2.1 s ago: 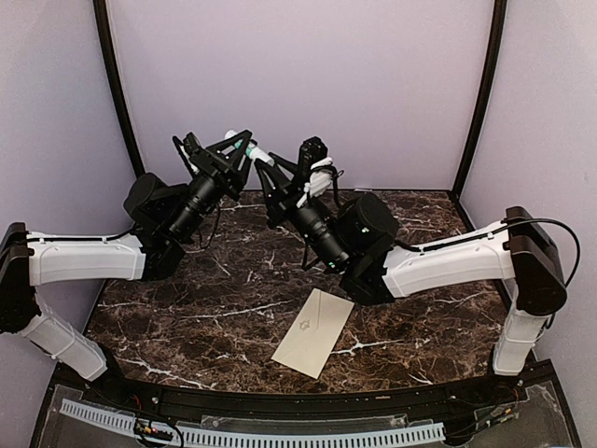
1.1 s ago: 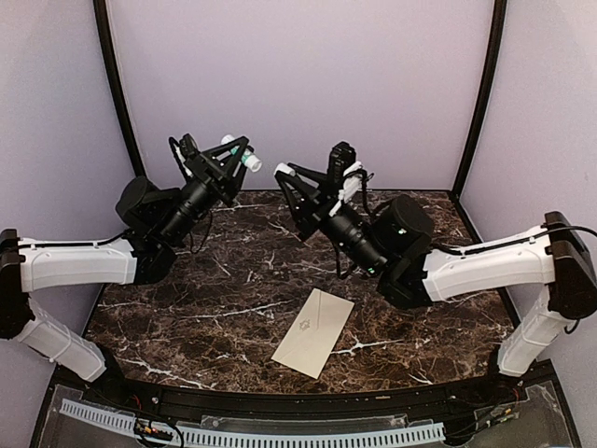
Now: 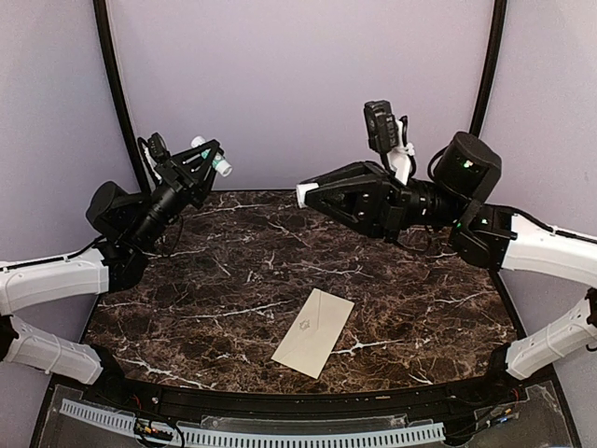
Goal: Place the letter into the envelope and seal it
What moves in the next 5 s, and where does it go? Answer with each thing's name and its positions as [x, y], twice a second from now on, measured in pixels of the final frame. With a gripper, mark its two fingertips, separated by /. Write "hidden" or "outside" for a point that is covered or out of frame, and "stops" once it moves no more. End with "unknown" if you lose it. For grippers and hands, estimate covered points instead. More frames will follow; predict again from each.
green and white glue stick: [212, 156] [218, 158] [224, 160] [223, 160] [223, 160] [222, 159] [220, 157] [214, 152] [208, 146] [208, 143] [208, 141]
white glue cap: [307, 195] [280, 188] [255, 181] [251, 176] [246, 171] [244, 172] [242, 174] [237, 168] [232, 161] [232, 158] [232, 155]
robot's left gripper: [220, 150]/[217, 144] [233, 154]/[229, 148] [234, 153]/[230, 148] [234, 154]/[230, 148] [234, 154]/[230, 148] [234, 154]/[230, 148] [232, 152]/[228, 146] [227, 147]/[223, 141] [220, 141]/[215, 135] stops
robot's right gripper: [305, 198]/[301, 191] [252, 217]/[257, 210] [249, 179]/[255, 172] [245, 176]/[251, 169] [241, 173]/[247, 166] [239, 179]/[245, 172] [236, 178]/[243, 172] [230, 174]/[237, 168] [225, 165]/[232, 159] [224, 163]/[232, 157] [226, 160]/[233, 155]

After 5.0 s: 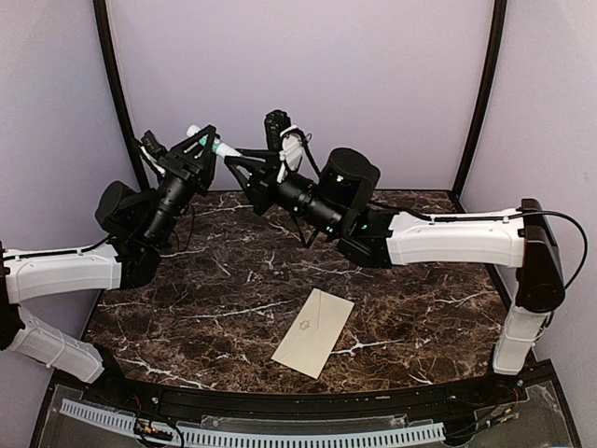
green and white glue stick: [208, 141] [209, 141] [211, 141] [213, 140] [215, 138] [235, 160] [221, 173] [214, 188] [218, 192] [227, 193] [237, 195]
white glue cap: [232, 155] [233, 155] [234, 155] [236, 156] [239, 155] [263, 174] [303, 230] [347, 290] [354, 294] stops
robot's left gripper: [220, 137]/[217, 131] [220, 136]/[217, 131] [224, 138]/[222, 132] [228, 141]/[228, 135] [233, 140]/[233, 135] [246, 157]/[248, 152] [221, 161]/[223, 157] [221, 184]/[225, 180] [224, 186]/[227, 183] [228, 187]/[231, 184] [244, 187]/[246, 184]
robot's right gripper: [226, 160]/[233, 155] [226, 158]/[233, 153] [230, 156]/[236, 153] [231, 159]/[236, 156] [232, 159]/[238, 155] [254, 181]/[259, 177] [288, 233]/[294, 231] [346, 299]/[352, 298] [350, 298]/[358, 296] [347, 285]/[369, 280] [289, 191]/[308, 191]

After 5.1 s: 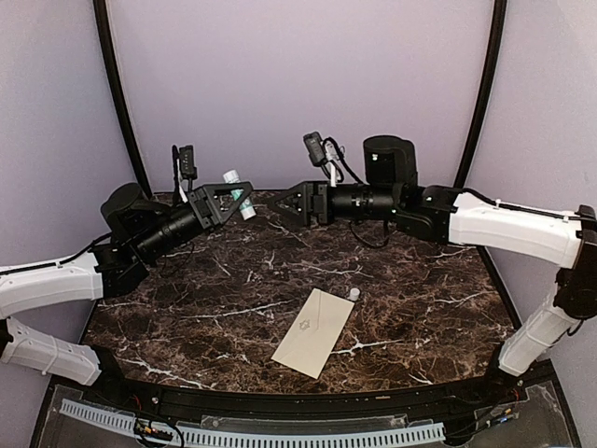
green and white glue stick: [240, 195] [242, 195] [244, 194] [247, 195] [274, 240] [283, 290] [283, 309] [282, 317] [283, 319] [279, 314] [245, 272]
robot's left gripper: [249, 189]/[250, 186] [251, 189]/[252, 186] [251, 188]/[252, 186] [237, 191]/[243, 183] [221, 186]/[237, 209] [265, 259]/[264, 300] [270, 296]/[266, 328] [278, 309]/[275, 335] [282, 312]/[281, 330] [284, 316]/[284, 330] [243, 271]/[247, 281]
robot's right gripper: [270, 203]/[286, 200] [244, 208]/[252, 205] [242, 216]/[245, 214] [250, 215]/[253, 213] [281, 258]/[285, 256] [296, 308]/[298, 308] [294, 318]/[297, 318] [297, 324]/[299, 324] [298, 326]/[300, 326] [297, 324]/[302, 322] [329, 266]/[348, 262]

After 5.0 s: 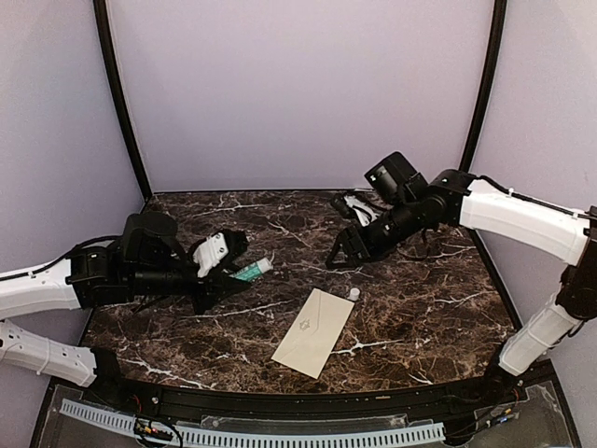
green and white glue stick: [247, 273] [215, 239] [220, 242] [222, 243] [223, 244] [229, 248] [237, 255] [245, 262] [251, 267] stops
white glue cap: [354, 294] [354, 294] hidden hidden hidden [340, 250] [317, 251] [293, 252] [277, 252] stops
robot's left gripper: [247, 275]/[251, 286] [216, 245]/[221, 250] [220, 248]/[225, 253] [222, 249]/[227, 254] [222, 249]/[227, 255] [230, 255]/[233, 260] [249, 274]/[249, 281] [254, 274]/[253, 281] stops
robot's right gripper: [327, 266]/[345, 262] [345, 292]/[365, 287] [350, 299]/[367, 294] [348, 295]/[362, 291] [350, 292]/[358, 290] [333, 247]/[340, 246] [300, 228]/[303, 228] [281, 247]/[283, 247] [275, 250]/[277, 250] stops

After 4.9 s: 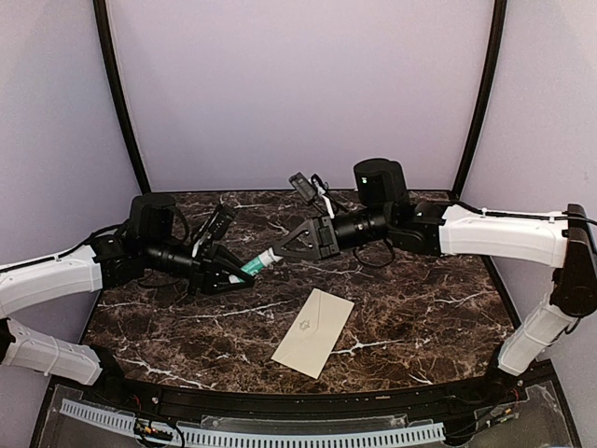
green and white glue stick: [251, 268] [251, 268] [251, 268] [251, 269] [251, 271] [251, 272] [251, 273] [252, 278] [251, 275] [252, 274] [253, 281]
white glue cap: [275, 253] [274, 253] [273, 253] [273, 255] [271, 255] [271, 257] [271, 259] [270, 262] [269, 262] [269, 262] [271, 270]
robot's right gripper: [274, 252]/[276, 252] [274, 251]/[275, 251] [272, 251]/[274, 251] [273, 253]/[275, 252] [271, 254]/[273, 253] [272, 257]/[274, 256] [270, 257]/[272, 256] [266, 258]/[268, 258] [268, 263]/[271, 262] [268, 260]/[270, 260] [269, 269]/[271, 269]

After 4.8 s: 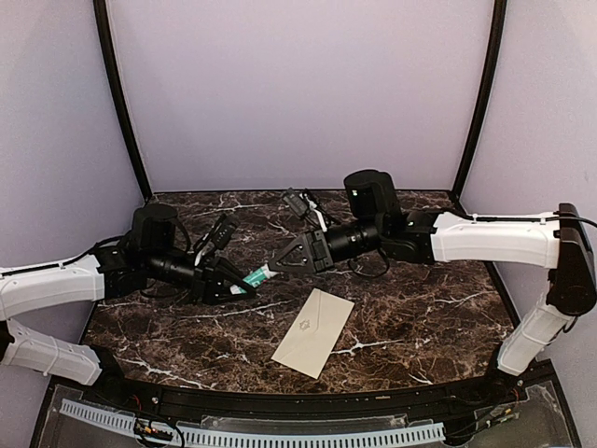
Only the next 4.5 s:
green and white glue stick: [253, 280] [255, 283] [258, 285] [263, 279] [259, 259] [257, 268] [256, 279] [253, 286] stops
white glue cap: [271, 269] [271, 272] [275, 275] [281, 268] [275, 246] [270, 256] [267, 268] [263, 276] stops
robot's left gripper: [256, 287]/[255, 292] [258, 290]/[257, 295] [263, 293]/[261, 297] [271, 290]/[270, 294] [261, 268]/[262, 274] [243, 271]/[249, 273] [245, 284]/[253, 286] [240, 284]/[259, 288] [215, 236]/[237, 236] [113, 226]/[137, 214]
robot's right gripper: [269, 269]/[271, 268] [269, 272]/[271, 272] [270, 275]/[272, 275] [270, 278]/[272, 278] [286, 253]/[295, 249] [303, 237]/[321, 235] [313, 235]/[335, 233] [316, 235]/[339, 233] [340, 224]/[371, 226] [441, 207]/[470, 215]

